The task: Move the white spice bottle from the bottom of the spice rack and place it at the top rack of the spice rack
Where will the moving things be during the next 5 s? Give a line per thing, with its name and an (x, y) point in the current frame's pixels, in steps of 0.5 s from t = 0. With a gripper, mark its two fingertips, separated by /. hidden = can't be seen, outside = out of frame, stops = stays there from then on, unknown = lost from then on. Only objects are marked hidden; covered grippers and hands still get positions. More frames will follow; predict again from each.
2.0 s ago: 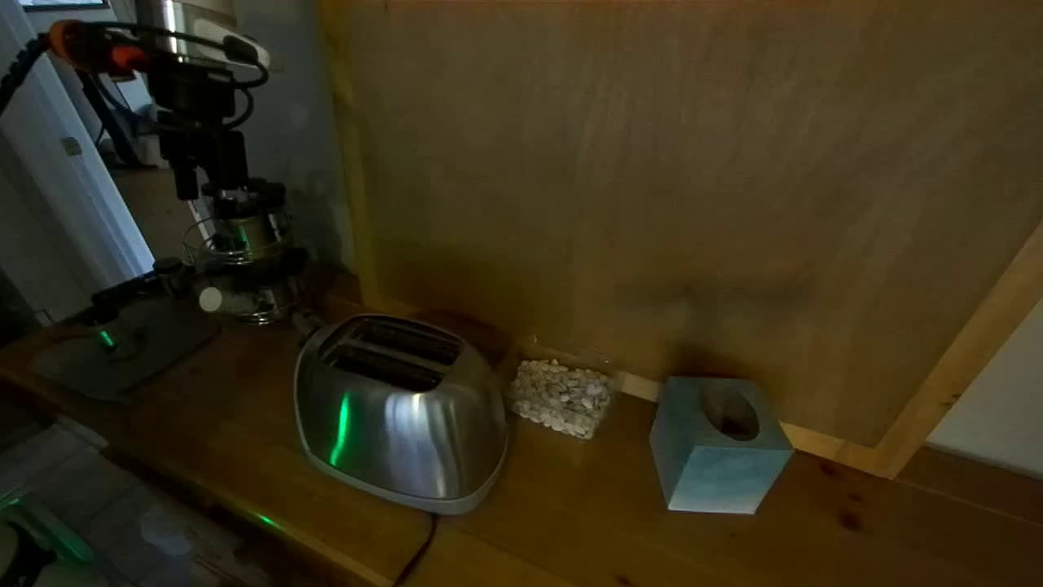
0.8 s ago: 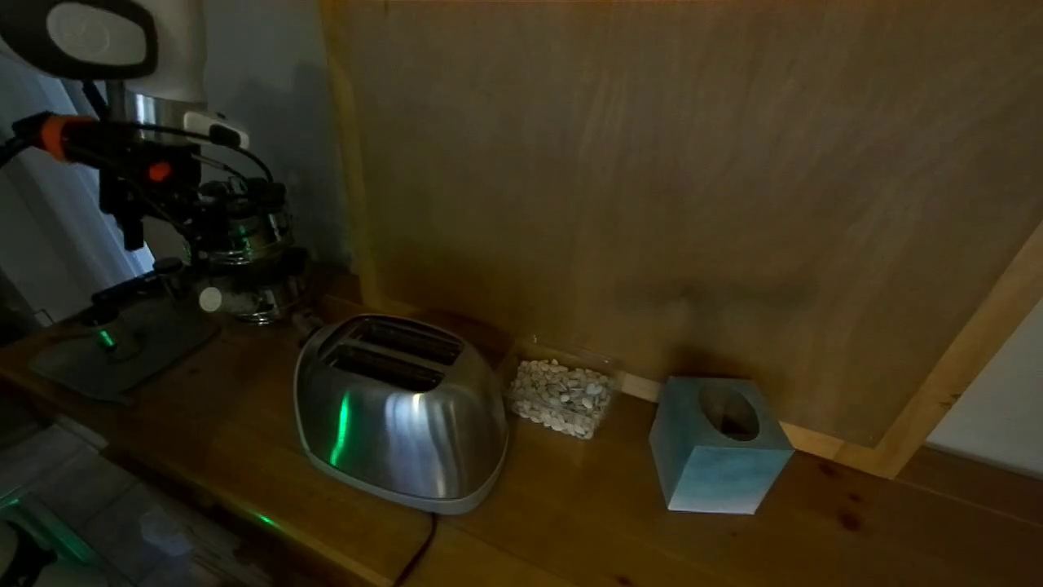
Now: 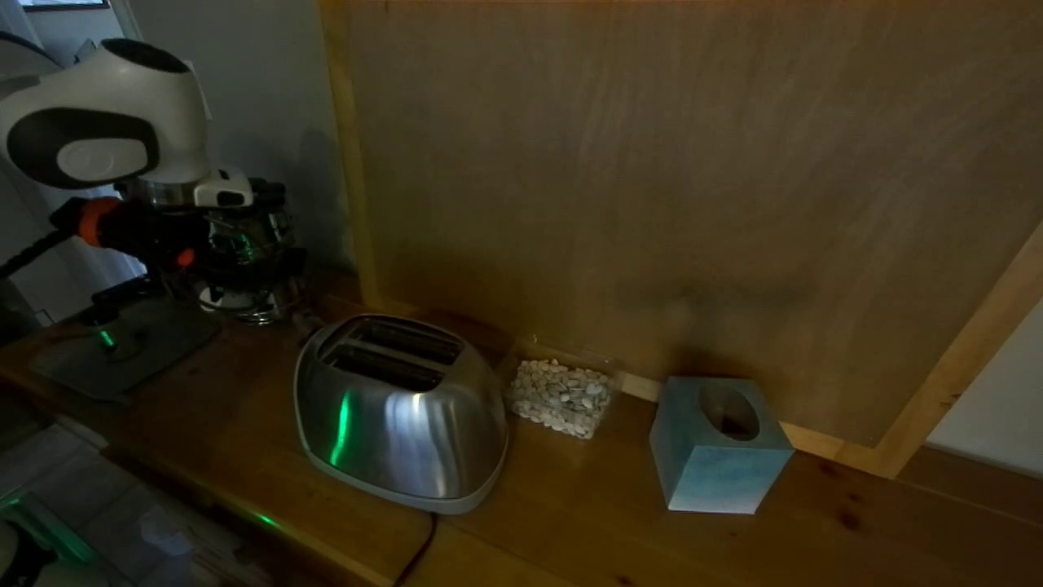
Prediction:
white spice bottle: (230, 302) (230, 302) (230, 302) (230, 302) (230, 302) (230, 302) (230, 301) (235, 301) (238, 302) (241, 302) (256, 293)
gripper: (215, 298)/(159, 278) (223, 299)/(169, 279) (222, 303)/(170, 282) (236, 306)/(187, 286) (237, 307)/(197, 290) (237, 308)/(202, 293) (233, 307)/(211, 297) (240, 301)/(217, 294) (243, 307)/(217, 303) (247, 305)/(220, 303) (263, 288)/(235, 293)

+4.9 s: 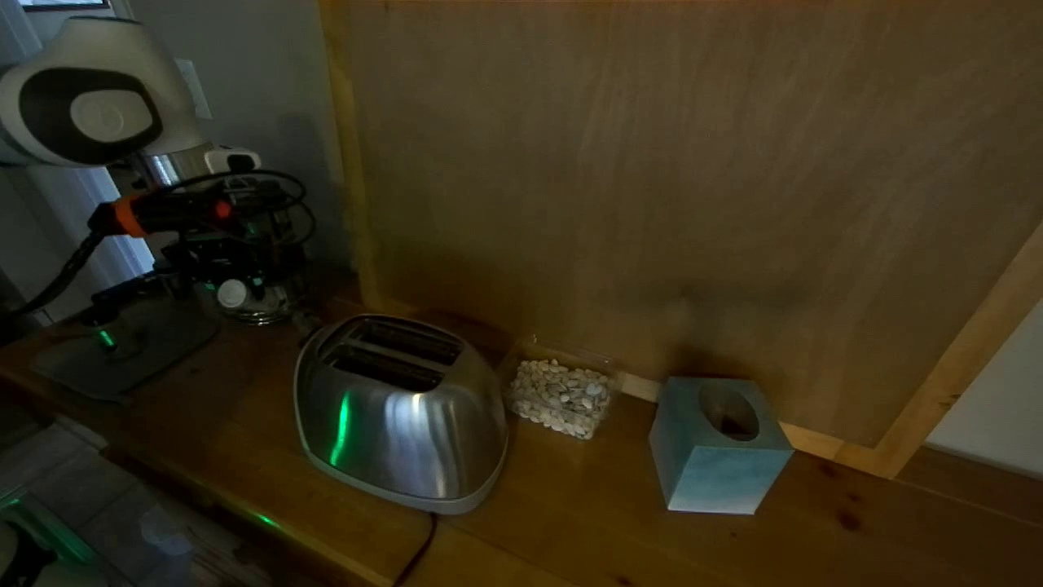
white spice bottle: (253, 298) (264, 280) (267, 277) (260, 249) (252, 221) (243, 207) (230, 204) (221, 205) (216, 209) (209, 213) (202, 217)
gripper: (259, 296)/(232, 299) (274, 274)/(247, 284) (278, 267)/(252, 280) (260, 226)/(236, 243) (260, 197)/(241, 214) (252, 189)/(239, 202) (237, 188)/(224, 199) (229, 190)/(218, 200) (225, 194)/(213, 204) (225, 195)/(212, 205) (213, 202)/(196, 212)

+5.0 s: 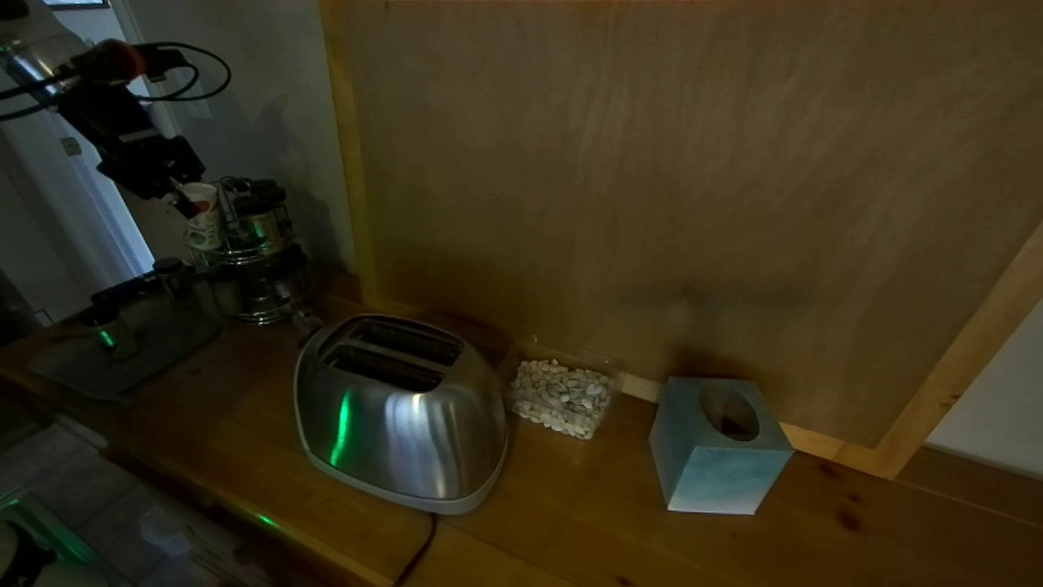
gripper: (213, 202)/(196, 212) (212, 195)/(196, 207) (214, 191)/(198, 204) (214, 193)/(198, 205) (212, 199)/(194, 211) (208, 201)/(188, 214) (208, 201)/(187, 215) (206, 204)/(184, 218) (211, 219)/(187, 234) (211, 217)/(188, 232) (217, 205)/(194, 221)

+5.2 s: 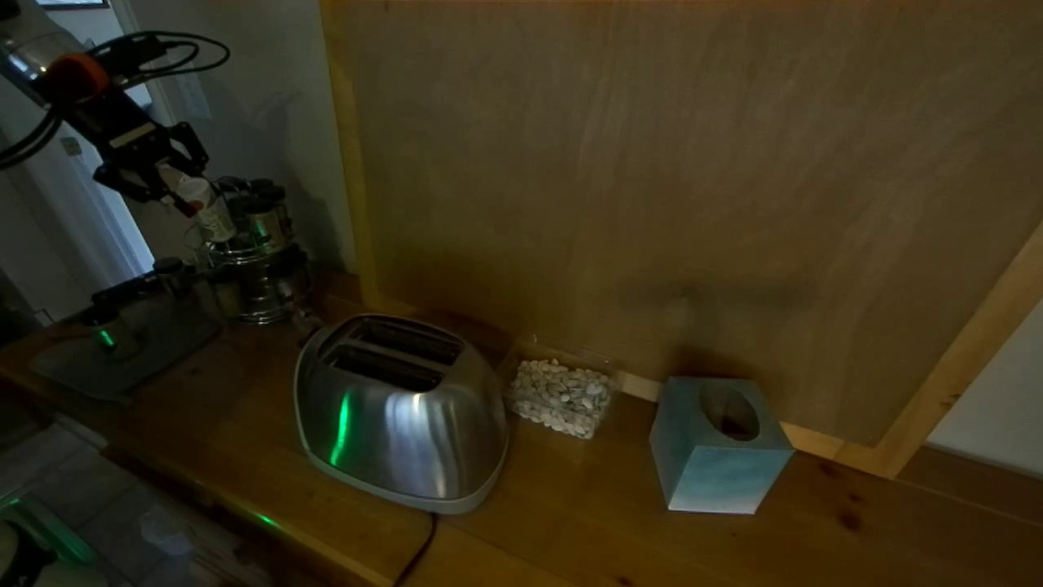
white spice bottle: (207, 210) (193, 216) (191, 219) (194, 221) (198, 224) (206, 230) (214, 235) stops
gripper: (217, 195)/(195, 212) (202, 203)/(177, 218) (201, 207)/(176, 222) (206, 202)/(181, 218) (210, 211)/(185, 226) (215, 209)/(180, 230) (219, 199)/(167, 230) (220, 191)/(164, 221) (211, 192)/(143, 212) (209, 199)/(137, 214) (224, 223)/(155, 227)

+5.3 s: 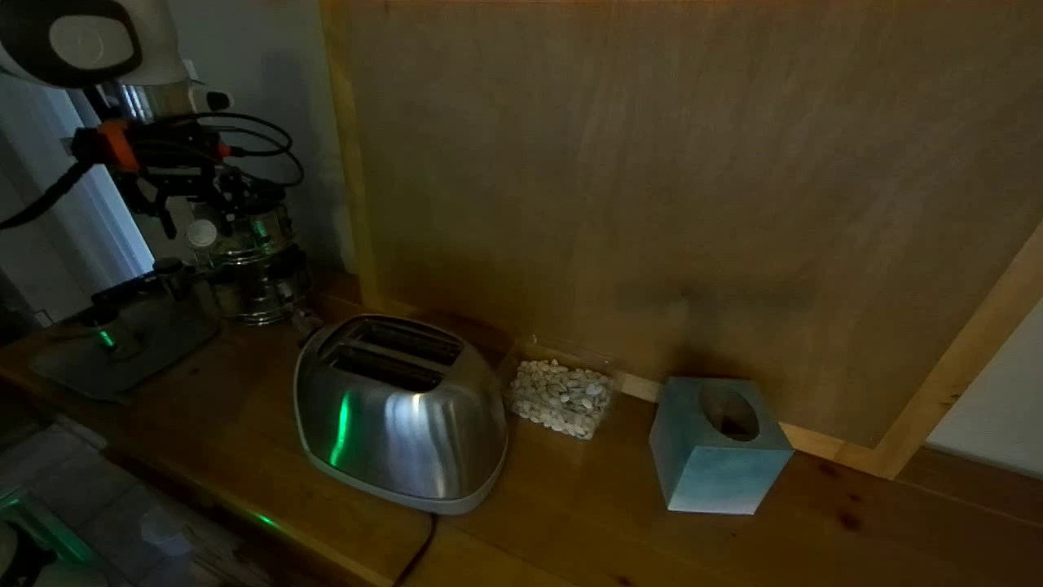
gripper: (228, 233)/(176, 235) (224, 235)/(190, 237) (224, 223)/(191, 230) (225, 223)/(192, 233) (229, 216)/(198, 227) (235, 206)/(206, 219) (238, 204)/(211, 217) (239, 204)/(213, 216) (237, 205)/(210, 216) (225, 206)/(197, 216) (228, 202)/(188, 216)

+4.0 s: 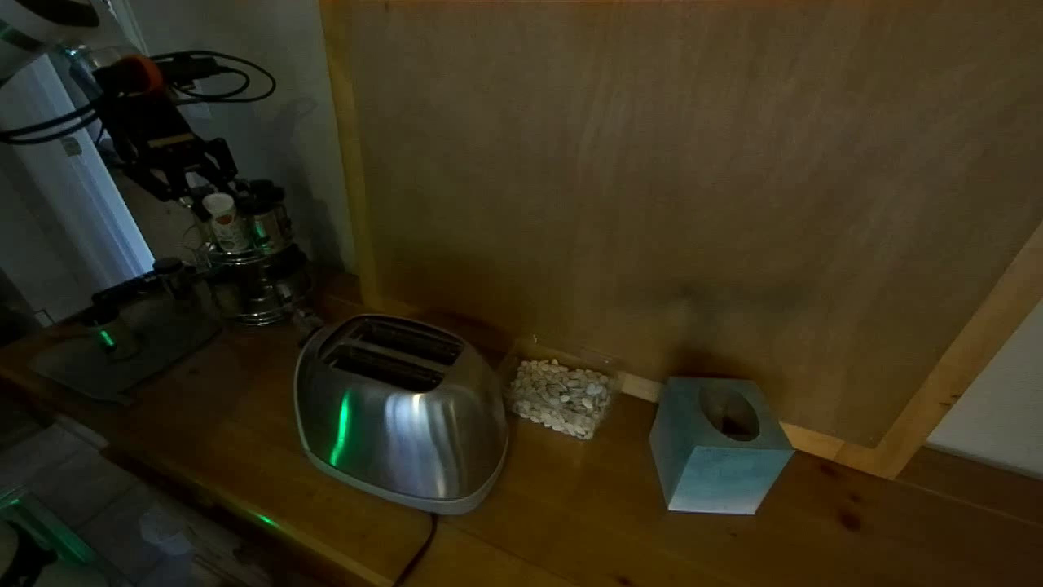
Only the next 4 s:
gripper: (237, 205)/(210, 216) (225, 206)/(197, 216) (228, 202)/(188, 216) (229, 200)/(174, 219) (243, 192)/(187, 213) (249, 185)/(192, 205) (244, 155)/(183, 170) (235, 139)/(173, 148) (203, 152)/(136, 153)

